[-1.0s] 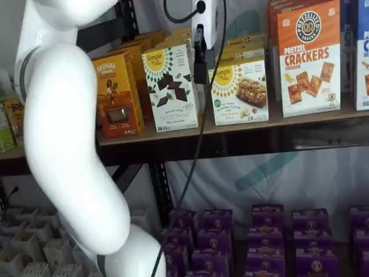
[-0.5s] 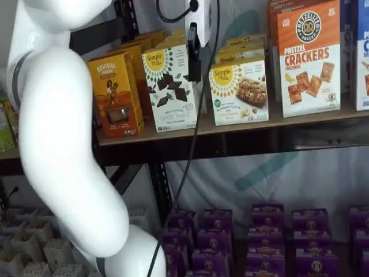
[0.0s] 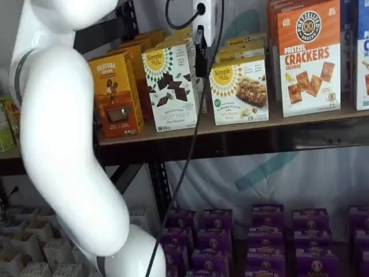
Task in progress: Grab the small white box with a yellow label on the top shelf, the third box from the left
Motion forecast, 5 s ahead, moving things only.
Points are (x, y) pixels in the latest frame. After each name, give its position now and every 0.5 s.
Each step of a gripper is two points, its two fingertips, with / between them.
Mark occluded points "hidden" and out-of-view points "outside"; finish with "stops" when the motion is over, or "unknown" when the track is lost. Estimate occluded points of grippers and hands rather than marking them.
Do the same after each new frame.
small white and yellow almond flour bar box: (239, 91) (239, 91) (239, 91) (239, 91) (239, 91) (239, 91) (239, 91) (239, 91) (238, 92) (233, 94) (225, 100)
gripper: (201, 76)/(208, 57) (215, 81)/(220, 62) (221, 86)/(225, 72) (223, 89)/(228, 75) (225, 90)/(228, 78) (226, 90)/(229, 79) (226, 90)/(229, 79) (226, 89)/(228, 82) (226, 89)/(227, 83) (221, 90)/(223, 85) (211, 94)/(214, 89)

